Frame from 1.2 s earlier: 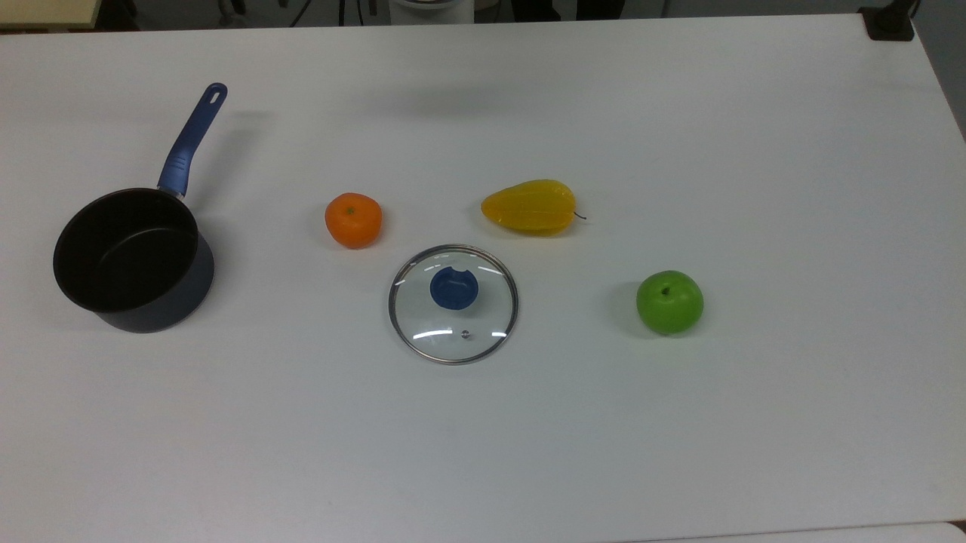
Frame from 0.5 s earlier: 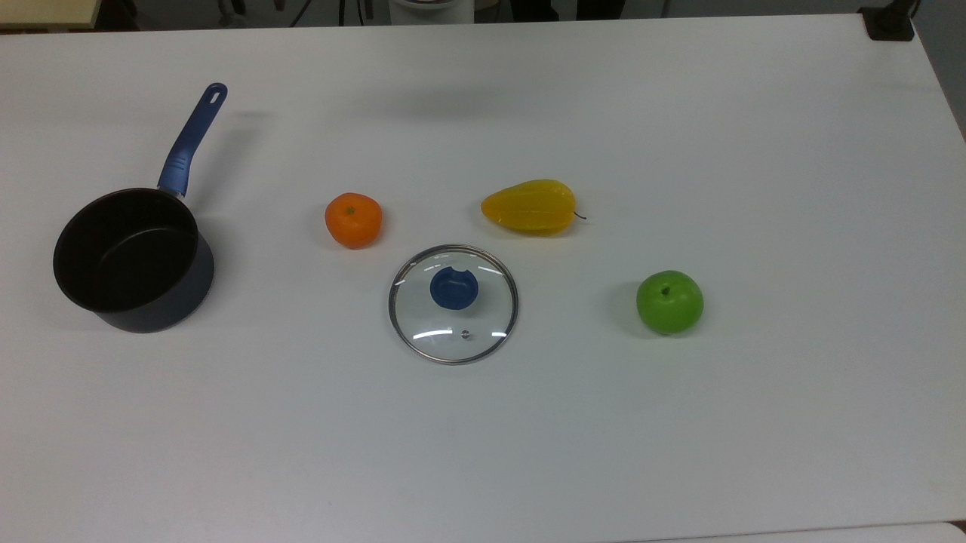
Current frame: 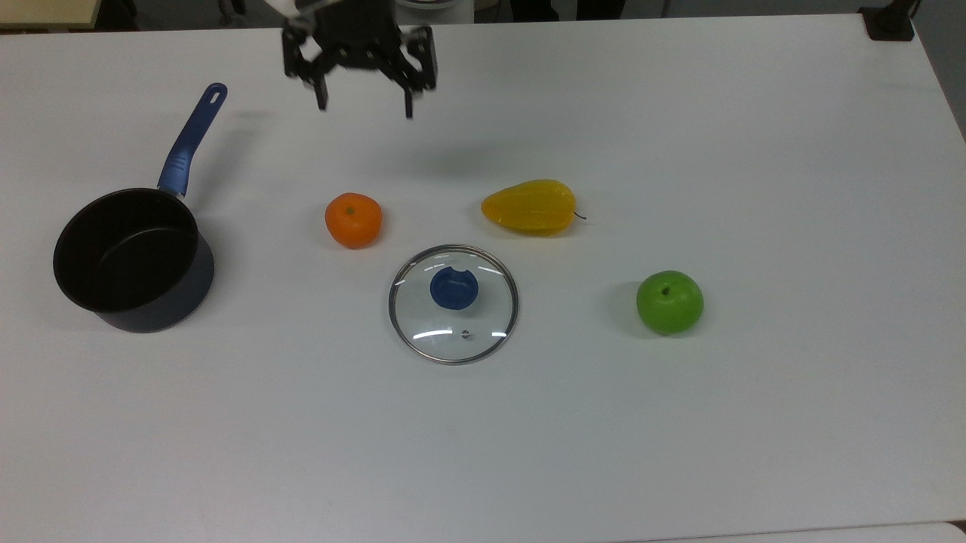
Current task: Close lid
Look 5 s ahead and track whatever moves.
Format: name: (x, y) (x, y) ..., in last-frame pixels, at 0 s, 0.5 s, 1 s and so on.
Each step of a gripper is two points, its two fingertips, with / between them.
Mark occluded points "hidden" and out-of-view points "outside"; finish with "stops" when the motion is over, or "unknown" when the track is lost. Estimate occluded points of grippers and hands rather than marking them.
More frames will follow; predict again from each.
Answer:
glass lid with blue knob: (453, 303) (453, 303) (453, 303) (453, 303) (453, 304) (450, 302) (395, 278) (250, 237) (145, 210) (127, 229) (121, 245)
gripper: (327, 107)/(406, 115) (377, 196)/(450, 205) (405, 252)/(473, 262) (418, 276)/(485, 283) (420, 284)/(485, 291) (432, 289)/(478, 294) (388, 256)/(437, 265) (212, 206)/(260, 225) (108, 177)/(151, 200) (98, 199)/(134, 222) (91, 215)/(126, 238)

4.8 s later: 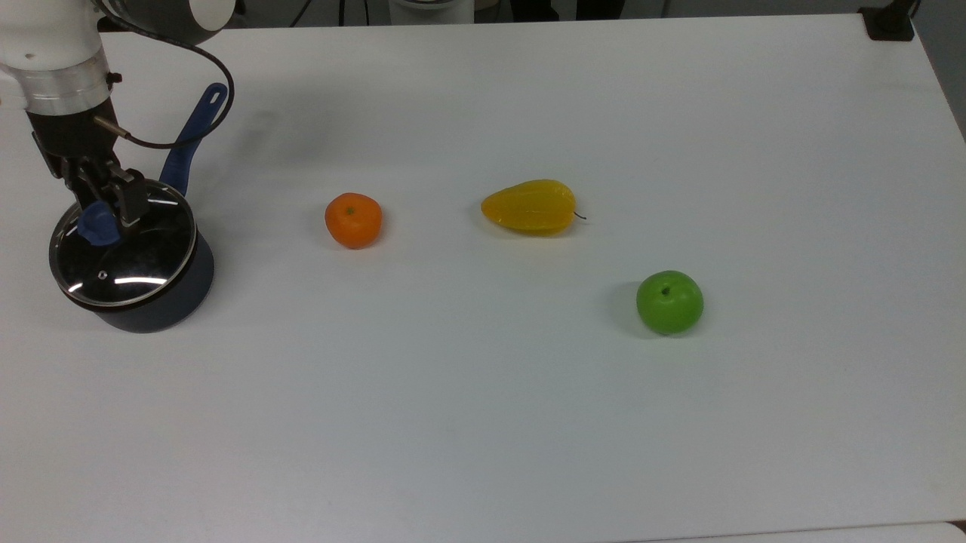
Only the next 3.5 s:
gripper: (94, 210)/(128, 233) (90, 217)/(125, 241) (89, 217)/(124, 240) (96, 218)/(131, 241) (88, 209)/(137, 241) (86, 206)/(143, 238) (189, 174)/(267, 197) (308, 53)/(394, 68)

